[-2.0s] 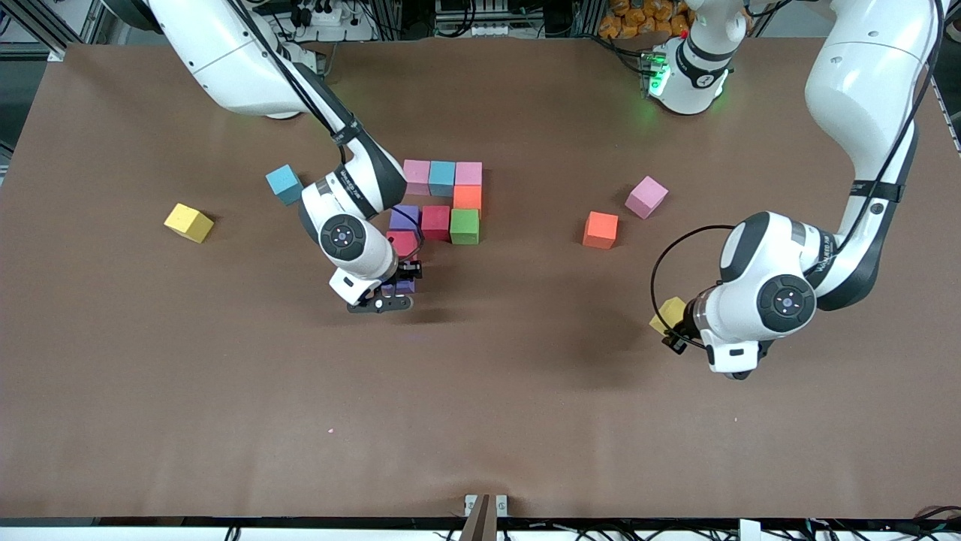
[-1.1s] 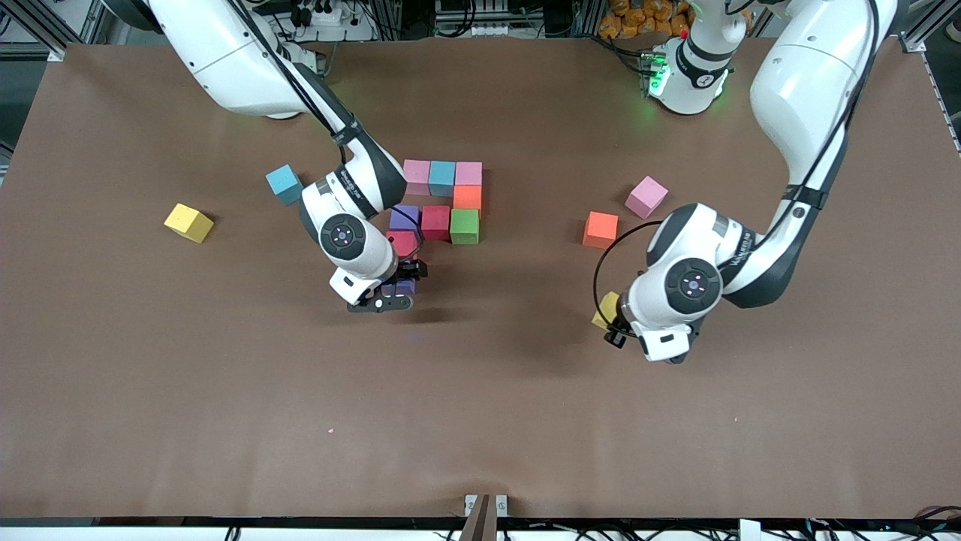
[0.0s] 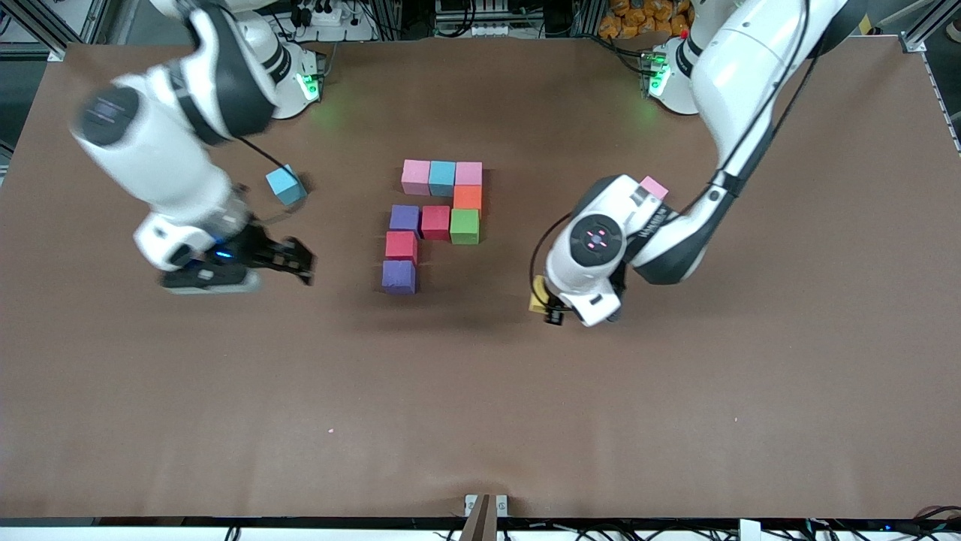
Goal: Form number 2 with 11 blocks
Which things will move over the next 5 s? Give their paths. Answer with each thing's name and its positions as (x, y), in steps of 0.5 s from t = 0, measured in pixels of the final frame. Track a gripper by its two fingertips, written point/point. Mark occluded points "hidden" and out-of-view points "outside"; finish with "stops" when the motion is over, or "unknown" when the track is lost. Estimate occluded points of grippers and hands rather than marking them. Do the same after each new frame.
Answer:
yellow block: (545, 296) (502, 297) (468, 290) (450, 285) (436, 281) stops
robot's left gripper: (550, 311)/(554, 286) (503, 311)/(504, 287) (469, 301)/(470, 279) (448, 297)/(449, 275) (437, 292)/(438, 270) stops
robot's right gripper: (262, 284)/(311, 281) (100, 247)/(158, 241) (57, 234)/(117, 230) (55, 239)/(115, 236) (28, 227)/(88, 227) (6, 222)/(69, 222) outside/(60, 216) outside/(53, 208) outside/(56, 207) (18, 208)/(86, 204) (22, 198)/(89, 194)

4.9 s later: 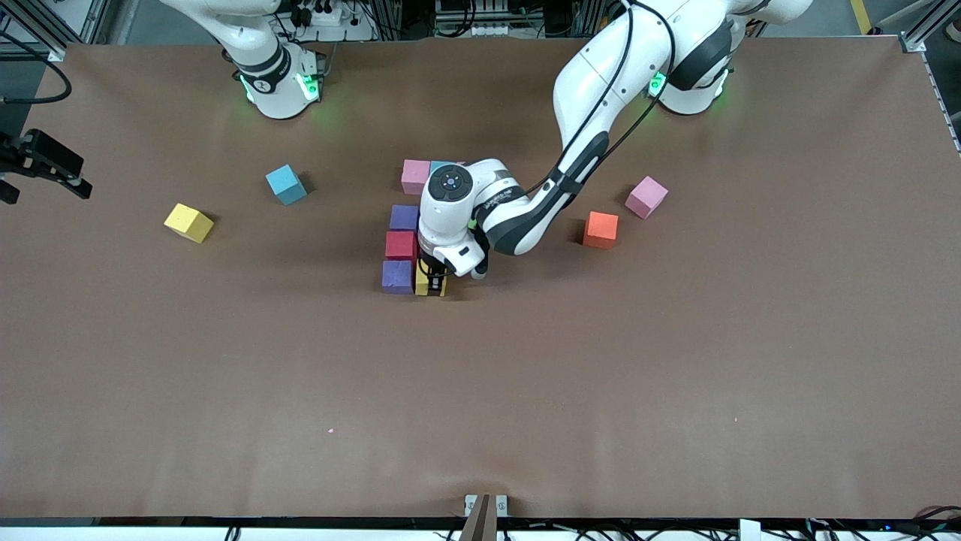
robot's left gripper: (432, 290)/(433, 270) (436, 297)/(437, 266) (431, 297)/(434, 263) (436, 294)/(438, 258) (461, 295)/(464, 256) (522, 271)/(526, 231) (608, 284)/(605, 242) (624, 281)/(620, 240) (604, 249)/(606, 210) (599, 237)/(602, 200) (603, 243)/(606, 207)
robot's right gripper: (21, 199)/(89, 194) (29, 207)/(95, 202) (16, 208)/(81, 206) (17, 207)/(81, 205) (4, 206)/(68, 205) (3, 206)/(67, 206) (3, 208)/(67, 207) outside/(58, 206) stops

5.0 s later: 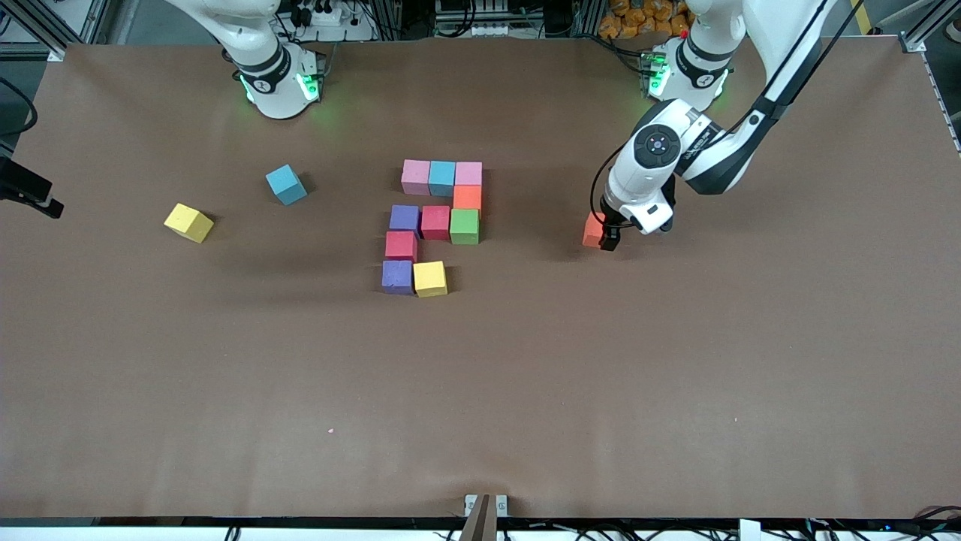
orange block: (601, 230) (601, 230) (601, 229) (576, 240) (547, 255) (518, 268) (489, 277) (466, 281) (457, 281) stops
robot's left gripper: (603, 243)/(606, 207) (603, 244)/(607, 208) (602, 243)/(606, 214) (601, 250)/(603, 229) (561, 258)/(564, 236) (522, 281)/(524, 258) (490, 290)/(491, 268) (469, 294)/(471, 272) (458, 292)/(461, 271) stops
robot's right gripper: outside/(59, 213) outside/(62, 215) outside/(63, 216) (1, 216)/(64, 216) outside/(61, 218) (2, 221)/(64, 221) (0, 221)/(63, 221) (3, 223)/(66, 223) (9, 227)/(73, 225) stops

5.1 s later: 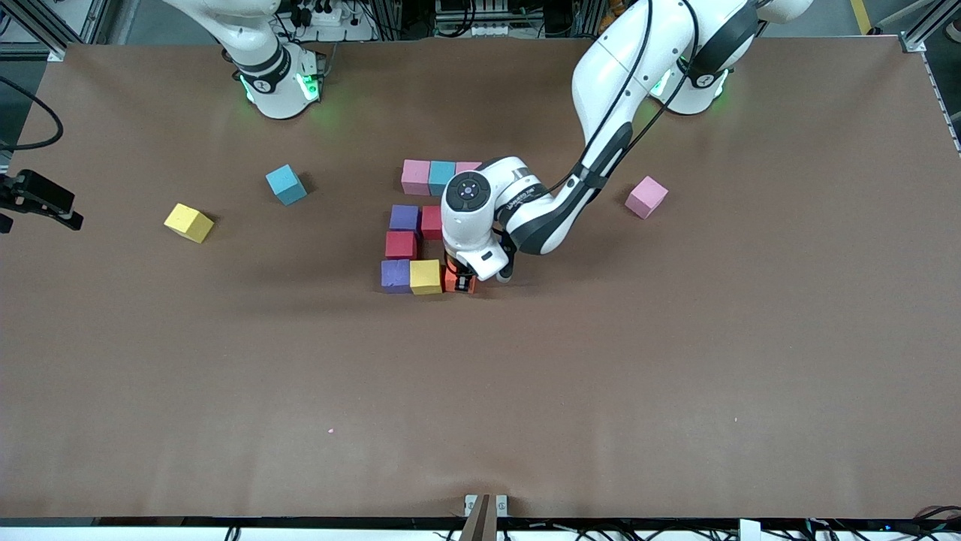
robot's left gripper: (463, 287)/(465, 266) (466, 292)/(469, 256) (473, 285)/(477, 247) (537, 317)/(536, 273) (612, 338)/(614, 290) (675, 323)/(687, 273) (712, 293)/(741, 250) (781, 251)/(828, 221) (813, 228)/(876, 221) (801, 195)/(866, 194) (789, 189)/(855, 189)

